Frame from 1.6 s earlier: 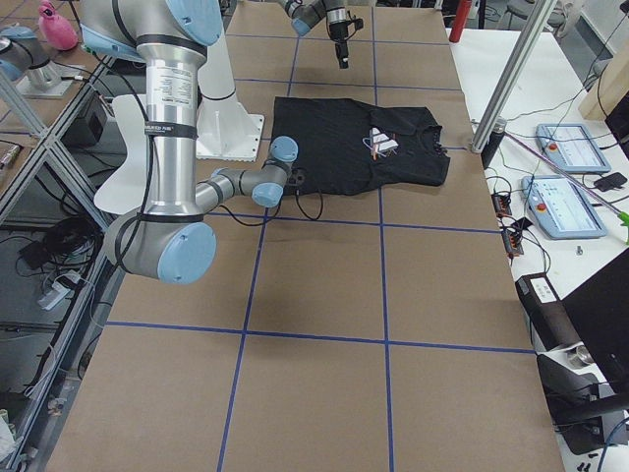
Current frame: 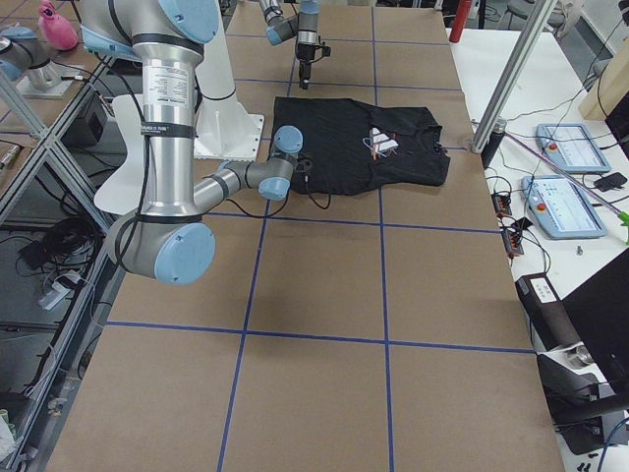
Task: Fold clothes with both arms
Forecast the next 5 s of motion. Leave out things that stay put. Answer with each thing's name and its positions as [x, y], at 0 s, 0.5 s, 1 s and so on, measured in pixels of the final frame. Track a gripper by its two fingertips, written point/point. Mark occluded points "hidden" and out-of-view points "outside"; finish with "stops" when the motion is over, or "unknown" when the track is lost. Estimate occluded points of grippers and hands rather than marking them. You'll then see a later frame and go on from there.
robot's left gripper: [303, 88]/[306, 90] [291, 89]/[294, 92] [287, 92]/[290, 97] [283, 95]/[285, 99] [278, 97]/[281, 101] [276, 97]/[279, 102] [276, 97]/[278, 102] [276, 98]/[278, 103] [276, 100]/[277, 103] [276, 99]/[276, 100] [274, 94]/[275, 94]

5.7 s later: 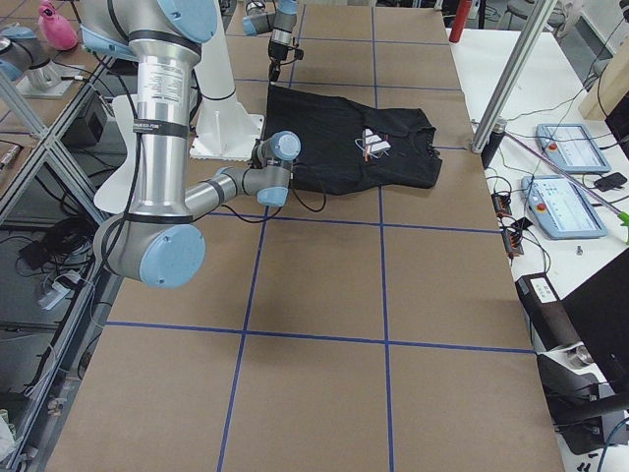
black printed T-shirt: [347, 142] [339, 138] [335, 137] [340, 138] [348, 140] [355, 140] [359, 139] [361, 139] [363, 139] [366, 137] [370, 136]
robot's left gripper: [270, 91]/[270, 91] [262, 77]/[262, 77] [261, 74]/[261, 74] [276, 74]/[276, 74] [298, 73]/[298, 73] [314, 69]/[315, 69] [325, 65]/[325, 65] [330, 63]/[331, 62] [333, 63]/[333, 63] [341, 63]/[342, 63] [359, 61]/[359, 61]
robot's right gripper: [251, 162]/[250, 162] [245, 157]/[245, 157] [244, 154]/[244, 155] [265, 151]/[265, 151] [292, 148]/[292, 149] [305, 152]/[305, 153] [314, 153]/[314, 154] [321, 151]/[321, 151] [327, 150]/[327, 150] [338, 148]/[338, 149] [346, 154]/[346, 154]

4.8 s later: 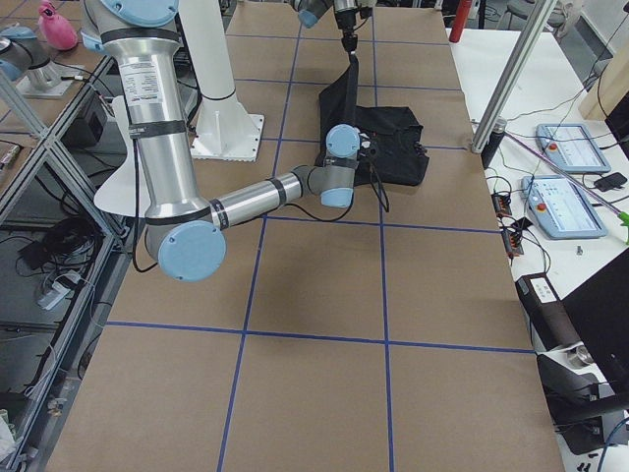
robot's left gripper: [352, 62]/[352, 62] [371, 59]/[371, 59] [378, 63]/[379, 63] [381, 66]/[381, 66] [388, 73]/[388, 73] [396, 82]/[396, 82] [396, 87]/[396, 87] stops
robot's right gripper: [343, 151]/[343, 151] [352, 157]/[352, 157] [371, 153]/[371, 154] [389, 160]/[389, 161] [399, 166]/[399, 167] [399, 163]/[399, 164] [400, 167]/[399, 168] [406, 174]/[405, 175] [412, 173]/[412, 174] stops

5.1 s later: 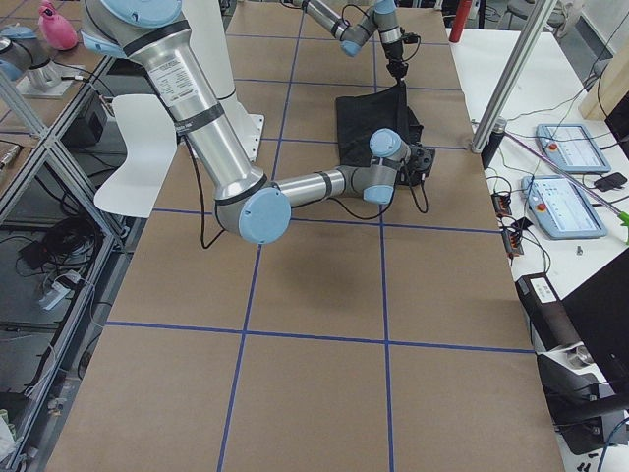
robot's left gripper: [400, 86]/[401, 86] [396, 83]/[405, 84] [398, 78]/[408, 78] stops
robot's right gripper: [415, 168]/[414, 169] [417, 160]/[414, 170] [417, 147]/[410, 171] [411, 149]/[403, 172] [401, 145]/[391, 167] [380, 149]/[369, 169] [355, 162]/[345, 181] [349, 167]/[339, 185] [346, 174]/[340, 186] stops

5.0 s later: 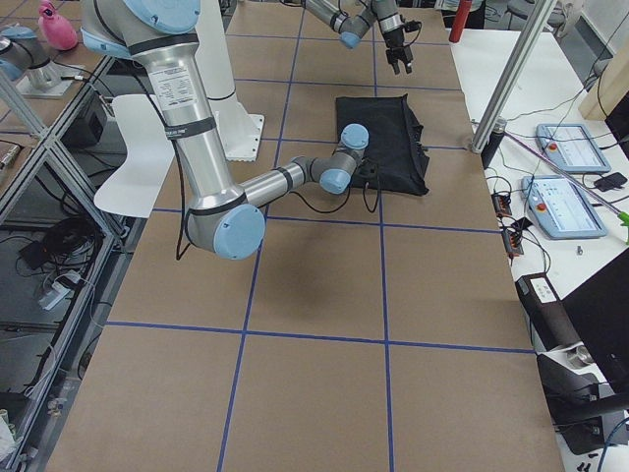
black printed T-shirt: [380, 145] [378, 145] [366, 145] [353, 146] [341, 147] [335, 147] [330, 147] stops
robot's left gripper: [398, 74]/[408, 73] [398, 74]/[408, 73] [398, 74]/[408, 73] [398, 74]/[408, 74] [394, 79]/[405, 79] [393, 79]/[403, 79] [393, 79]/[403, 79] [393, 79]/[403, 79] [390, 76]/[399, 75] [387, 74]/[397, 73] [385, 74]/[394, 74]
robot's right gripper: [344, 178]/[340, 187] [342, 181]/[341, 181] [324, 168]/[324, 168] [290, 146]/[290, 146] [270, 135]/[270, 135] [265, 133]/[265, 133] [261, 124]/[259, 131] [278, 113]/[270, 135] [304, 117]/[295, 138] [329, 119]/[320, 142] [343, 118]/[333, 141]

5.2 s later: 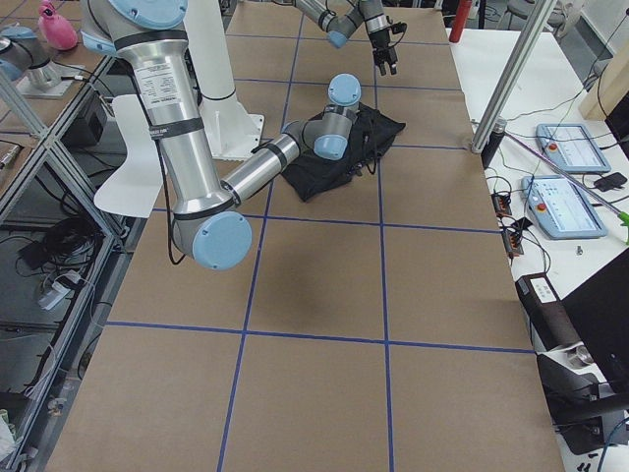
robot's left gripper: [384, 75]/[393, 74] [382, 76]/[391, 76] [379, 78]/[388, 78] [360, 84]/[367, 85] [351, 85]/[358, 87] [349, 88]/[355, 90] [346, 92]/[353, 95] [343, 97]/[349, 100] stops

